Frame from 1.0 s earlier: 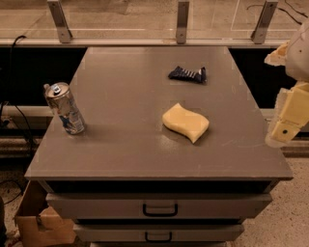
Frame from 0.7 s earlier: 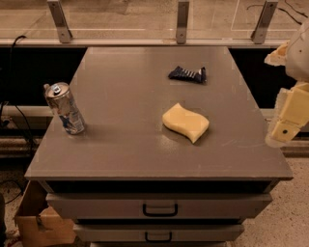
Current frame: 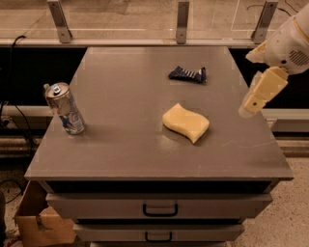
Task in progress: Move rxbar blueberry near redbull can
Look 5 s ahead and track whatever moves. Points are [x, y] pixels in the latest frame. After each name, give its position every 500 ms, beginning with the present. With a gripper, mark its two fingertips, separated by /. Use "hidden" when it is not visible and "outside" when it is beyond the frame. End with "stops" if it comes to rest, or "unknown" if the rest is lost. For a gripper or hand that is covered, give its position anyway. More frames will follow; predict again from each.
dark blue rxbar snack bar: [188, 75] [188, 75] [188, 75] [188, 75] [188, 75] [188, 75] [188, 75] [187, 74] [186, 72] [178, 65] [170, 64]
robot gripper: [244, 112]/[248, 57] [223, 102]/[232, 56] [206, 95]/[219, 53] [192, 89]/[207, 50] [186, 86]/[199, 52] [182, 84]/[192, 57] [179, 82]/[185, 62] [179, 76]/[180, 66] [179, 71]/[177, 66] [171, 65]/[168, 60] [164, 62]/[161, 57]

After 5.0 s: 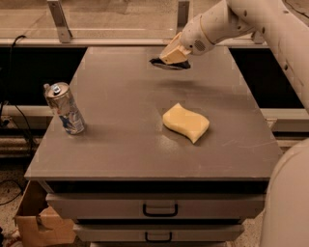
dark blue rxbar snack bar: [170, 64] [150, 71] [129, 79] [114, 91] [107, 97] [104, 100] [101, 104] [103, 116] stops
silver and blue redbull can: [66, 109] [66, 109] [66, 109] [66, 109] [65, 109] [65, 109] [65, 109] [57, 114] [60, 114] stops
robot gripper: [164, 62]/[161, 57] [144, 70]/[140, 65] [123, 78]/[119, 72] [108, 90]/[104, 85] [100, 97]/[96, 92] [97, 100]/[93, 95] [94, 104]/[90, 99] [102, 117]/[87, 85] [113, 125]/[86, 68] [128, 120]/[98, 65] [154, 110]/[124, 56]

